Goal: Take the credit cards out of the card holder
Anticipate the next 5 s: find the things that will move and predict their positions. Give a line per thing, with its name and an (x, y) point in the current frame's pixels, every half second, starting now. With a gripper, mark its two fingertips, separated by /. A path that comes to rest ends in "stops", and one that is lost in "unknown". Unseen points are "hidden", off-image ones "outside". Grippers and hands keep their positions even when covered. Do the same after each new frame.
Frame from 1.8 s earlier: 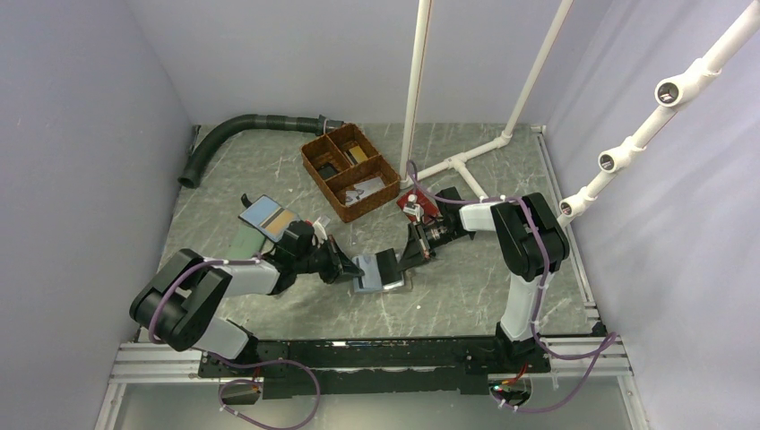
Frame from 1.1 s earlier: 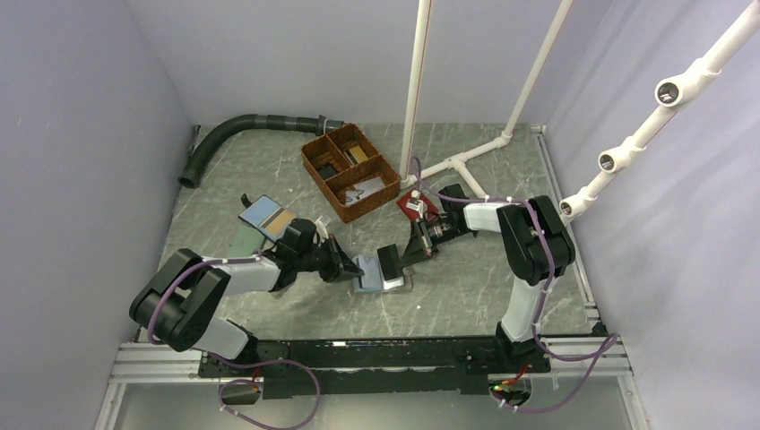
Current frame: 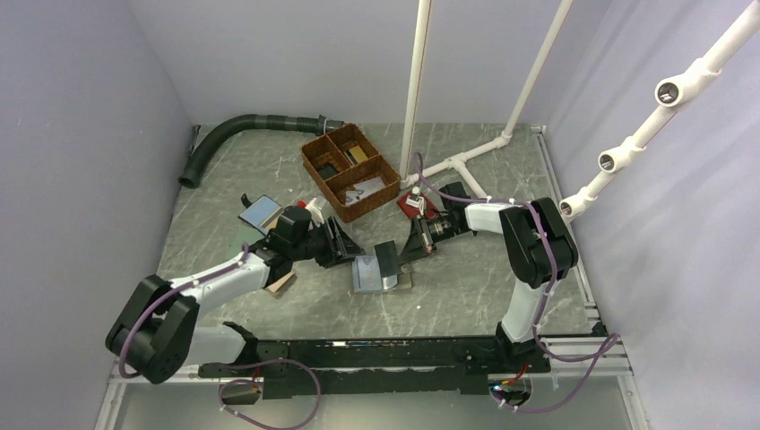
black credit card: (386, 258) (385, 258) (385, 257) (385, 257) (384, 258) (381, 258) (377, 256) (372, 256) (369, 254) (358, 238) (345, 220)
robot's left gripper: (355, 257)/(364, 251) (367, 263)/(377, 256) (376, 260)/(385, 253) (383, 255)/(384, 254) (384, 256)/(384, 256) (381, 255)/(381, 255) (377, 254)/(377, 254) (371, 255)/(371, 255) (368, 251)/(368, 251) (365, 248)/(365, 248) (350, 224)/(350, 224)

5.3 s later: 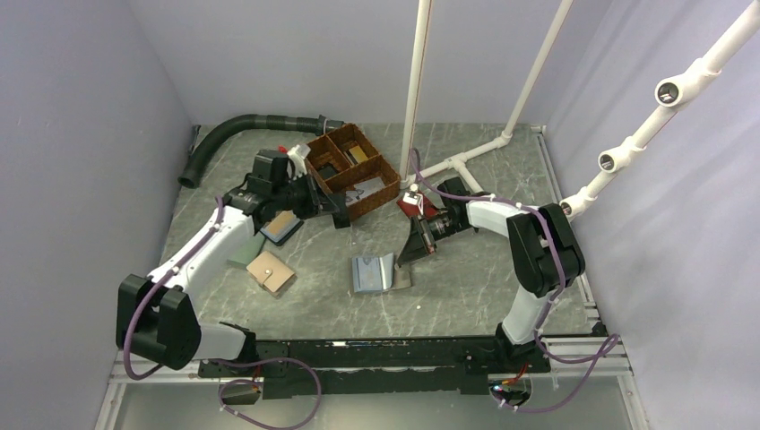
black credit card: (338, 210) (323, 182) (319, 168) (321, 162) (319, 157) (319, 151) (319, 150) (319, 144) (321, 145) (322, 149) (324, 155)
robot's left gripper: (337, 209)/(337, 209) (320, 182)/(320, 182) (317, 167)/(317, 167) (318, 158)/(318, 158) (318, 152)/(318, 152) (319, 149)/(319, 149) (319, 147)/(319, 147) (318, 139)/(318, 139) (321, 144)/(321, 144) (326, 146)/(326, 146) (326, 151)/(326, 151)
robot's right gripper: (398, 262)/(398, 261) (400, 263)/(400, 262) (402, 263)/(403, 262) (404, 260)/(405, 258) (405, 257)/(406, 255) (413, 249)/(414, 247) (416, 250)/(417, 246) (416, 238)/(417, 234) (415, 227)/(416, 222) (414, 222)/(415, 216) (414, 221)/(415, 216)

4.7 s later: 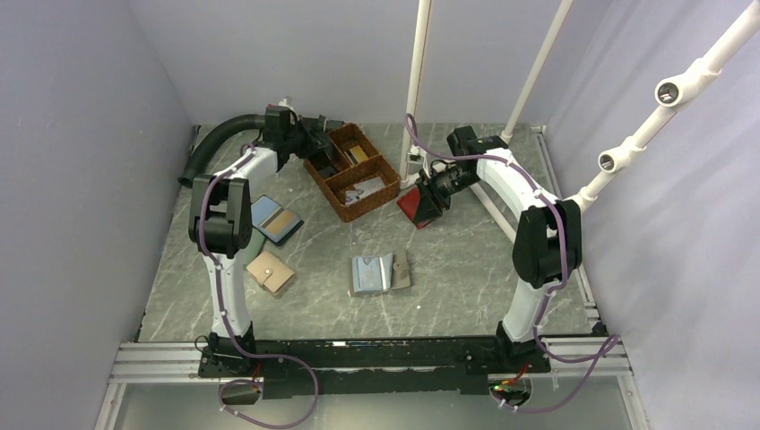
black credit card: (323, 150) (324, 159) (324, 166) stops
robot's left gripper: (327, 145)/(327, 145) (324, 152)/(329, 149) (302, 144)/(315, 137) (267, 189)/(284, 168) (316, 224)/(332, 211) (343, 262)/(353, 254) (350, 261)/(353, 259) (357, 268)/(361, 266) (362, 269)/(368, 265) stops
robot's right gripper: (414, 221)/(415, 216) (414, 221)/(415, 216) (414, 220)/(415, 215) (410, 229)/(411, 222) (406, 257)/(406, 246) (389, 267)/(389, 259) (377, 267)/(377, 267) (381, 271)/(381, 271) stops

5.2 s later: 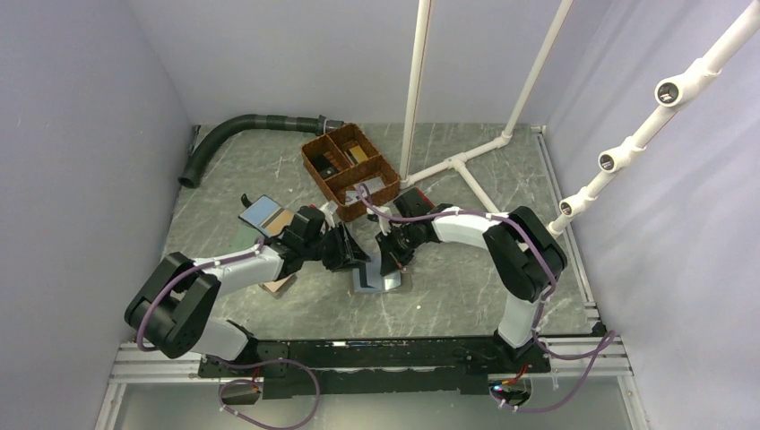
silver credit card with black stripe: (369, 274) (369, 274) (373, 273) hidden hidden hidden hidden hidden (392, 263) (388, 260) (388, 258)
robot's left gripper: (361, 264)/(369, 259) (368, 266)/(371, 264) (373, 265)/(373, 265) (381, 263)/(384, 262) (387, 258)/(392, 256) (393, 257)/(397, 255) (400, 256)/(404, 253) (391, 252)/(399, 248) (374, 259)/(383, 252) stops
robot's right gripper: (382, 273)/(382, 273) (382, 274)/(382, 274) (391, 258)/(392, 257) (385, 265)/(390, 262) (388, 264)/(398, 262) (390, 265)/(401, 264) (393, 267)/(402, 266) (402, 264)/(402, 264) (398, 260)/(398, 260) stops

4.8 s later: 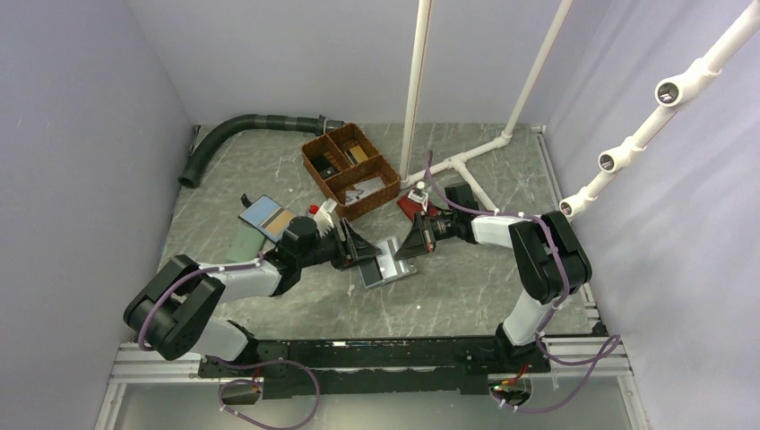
silver credit card with black stripe: (388, 258) (388, 258) (388, 258) (388, 258) (388, 255) (386, 256) (384, 257) (378, 262) (369, 270) (360, 241) (347, 197)
robot's left gripper: (371, 258)/(380, 251) (374, 256)/(382, 249) (369, 253)/(377, 246) (370, 252)/(378, 245) (374, 257)/(381, 249) (383, 253)/(386, 249) (381, 253)/(381, 253) (372, 258)/(372, 258) (364, 267)/(364, 267) (357, 241)/(357, 241) (345, 191)/(345, 191)

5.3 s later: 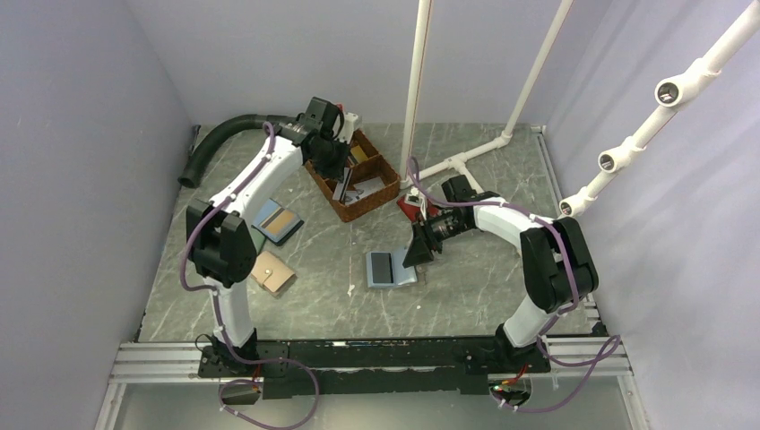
silver credit card with black stripe: (342, 184) (344, 179) (347, 184) (353, 190) (358, 190) stops
robot's left gripper: (343, 181)/(343, 181) (346, 175)/(346, 175) (348, 180)/(348, 180) (350, 183)/(353, 184) (352, 186)/(356, 186) (313, 196)/(344, 193) (339, 252)/(353, 239) (360, 265)/(371, 255) (370, 267)/(380, 258) (371, 265)/(382, 258) (373, 260)/(383, 253)
robot's right gripper: (404, 264)/(406, 257) (404, 263)/(406, 256) (404, 263)/(407, 256) (404, 263)/(407, 256) (406, 265)/(408, 258) (410, 266)/(411, 256) (389, 279)/(390, 273) (386, 270)/(386, 270) (392, 268)/(392, 268) stops

